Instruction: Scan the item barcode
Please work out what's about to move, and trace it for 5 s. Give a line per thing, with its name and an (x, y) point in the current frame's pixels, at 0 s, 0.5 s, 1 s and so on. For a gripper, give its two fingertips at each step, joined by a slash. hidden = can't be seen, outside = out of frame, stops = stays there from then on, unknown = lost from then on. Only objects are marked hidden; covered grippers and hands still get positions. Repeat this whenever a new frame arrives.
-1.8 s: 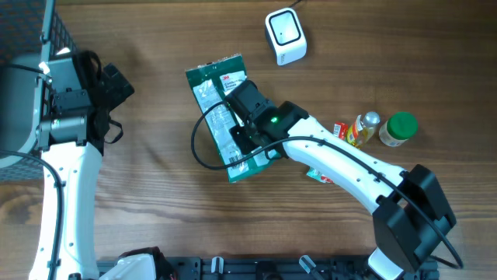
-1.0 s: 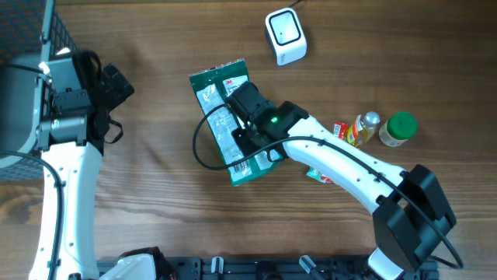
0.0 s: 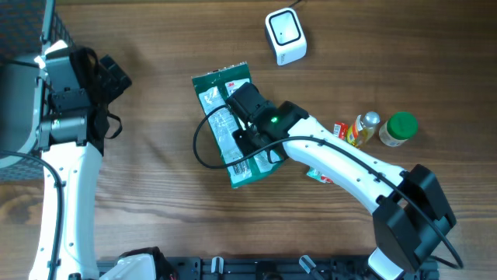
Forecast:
green 3M glove packet: (238, 124) (231, 126) (224, 128) (220, 127) (209, 122) (205, 111) (207, 110) (224, 103) hidden hidden hidden
robot's left gripper: (78, 94)/(113, 67) (137, 103)/(158, 89) (181, 117)/(200, 110) (200, 116)/(207, 113) (199, 102)/(199, 102) (197, 91)/(197, 91) (198, 91)/(198, 91) (168, 95)/(189, 82) (135, 100)/(166, 85) stops
robot's right gripper: (248, 139)/(249, 139) (245, 142)/(246, 142) (237, 142)/(237, 142) (227, 141)/(228, 141) (225, 135)/(233, 131) (233, 129)/(237, 125) (223, 139)/(223, 138) (234, 129)/(234, 128) (250, 83)/(251, 83) (271, 37)/(271, 36) (266, 19)/(266, 18)

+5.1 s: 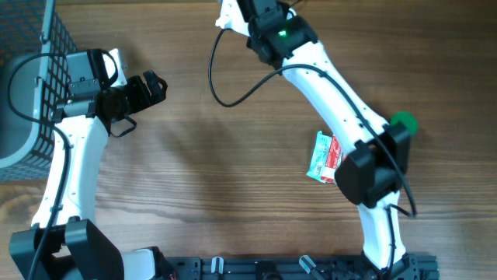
green 3M glove packet: hidden (270, 5) (270, 14) (251, 22) (258, 16) (264, 12) (264, 14) (253, 25) (264, 28) (262, 90) (266, 126)
robot's right gripper: (266, 15)/(266, 14) outside (277, 13)/(277, 12) (270, 31)/(270, 30) (269, 37)/(269, 36) (275, 12)/(276, 11) (274, 24)/(275, 24) (269, 43)/(269, 43) (275, 32)/(275, 31) (275, 103)/(277, 99) (272, 137)/(287, 121)

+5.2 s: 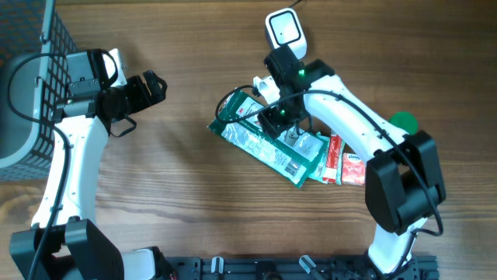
robot's right gripper: (265, 132)/(282, 121) (267, 157)/(283, 150) (270, 102)/(306, 91) (272, 100)/(309, 89) (272, 100)/(309, 89) (309, 81)/(358, 66) (380, 142)/(434, 130) (394, 155)/(460, 141) (352, 143)/(400, 132) (343, 149)/(386, 140) (344, 149)/(386, 140)

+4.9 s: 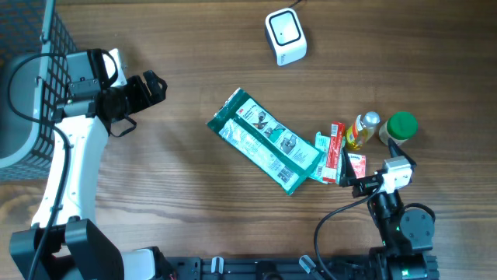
robot's left gripper: (133, 100)/(165, 85) (133, 100)/(165, 85) (133, 100)/(165, 85) (133, 100)/(164, 85) (92, 88)/(138, 80) (92, 142)/(145, 145) (76, 148)/(138, 162) (94, 140)/(151, 155) (124, 135)/(167, 142) (134, 147)/(175, 149) (129, 148)/(171, 148)

